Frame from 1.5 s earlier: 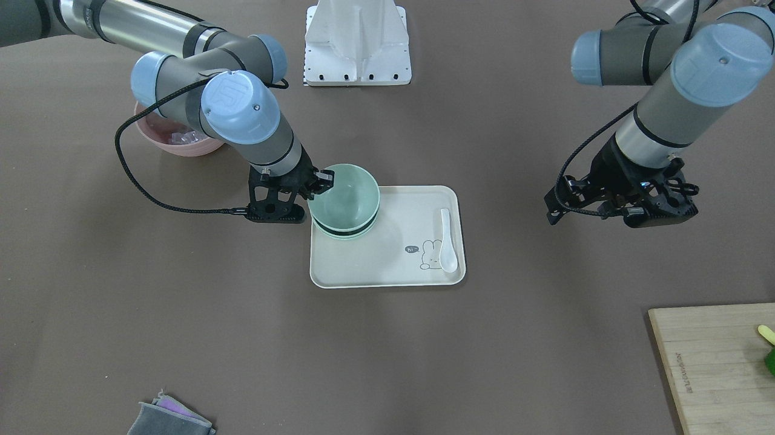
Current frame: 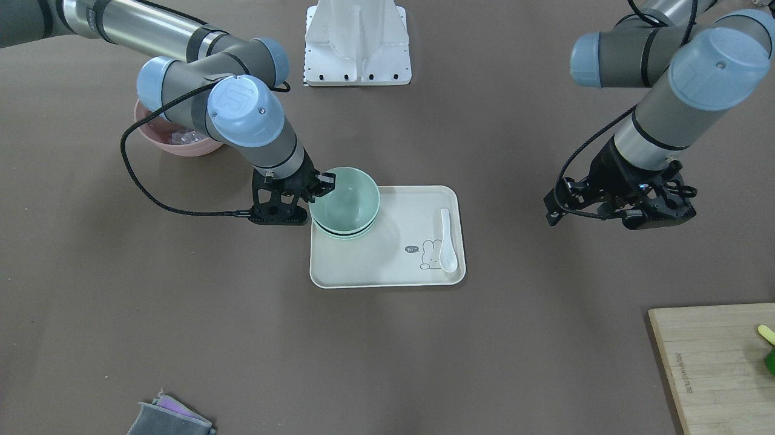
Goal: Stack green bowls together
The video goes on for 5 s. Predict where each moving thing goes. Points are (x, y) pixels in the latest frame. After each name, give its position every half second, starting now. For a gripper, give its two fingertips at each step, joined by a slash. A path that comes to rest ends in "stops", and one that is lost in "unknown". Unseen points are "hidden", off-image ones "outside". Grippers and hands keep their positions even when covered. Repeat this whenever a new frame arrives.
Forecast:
robot's left gripper: (597, 217)/(550, 221) (596, 217)/(549, 221) (596, 217)/(549, 221) (596, 217)/(549, 221) (596, 217)/(549, 221) (596, 217)/(549, 222) (595, 217)/(549, 222) (596, 219)/(549, 223) (598, 219)/(552, 223) (665, 224)/(615, 227) (761, 221)/(710, 227)
robot's right gripper: (313, 199)/(311, 199) (313, 199)/(311, 199) (313, 200)/(311, 200) (312, 202)/(310, 202) (315, 201)/(313, 201) (316, 200)/(314, 200) (317, 206)/(315, 206) (332, 204)/(305, 205) (329, 194)/(281, 194) (236, 194)/(182, 192) (59, 212)/outside

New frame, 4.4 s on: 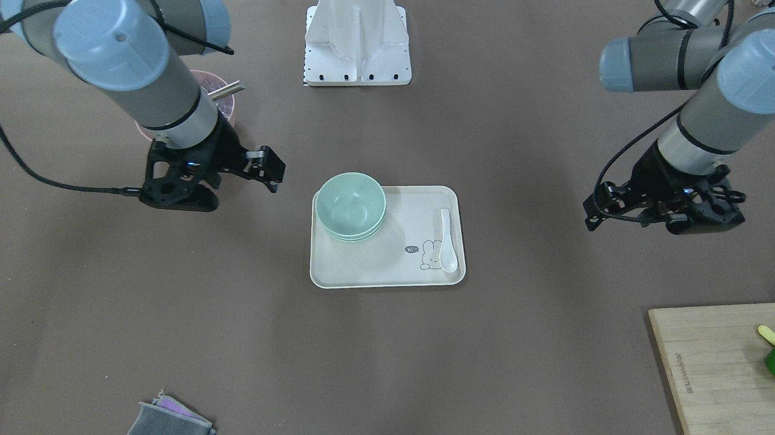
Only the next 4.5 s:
robot's left gripper: (634, 223)/(586, 226) (741, 223)/(690, 227) outside/(742, 217) outside/(761, 199) outside outside outside outside stops
robot's right gripper: (276, 188)/(224, 186) (111, 211)/(48, 214) outside outside outside outside outside outside stops

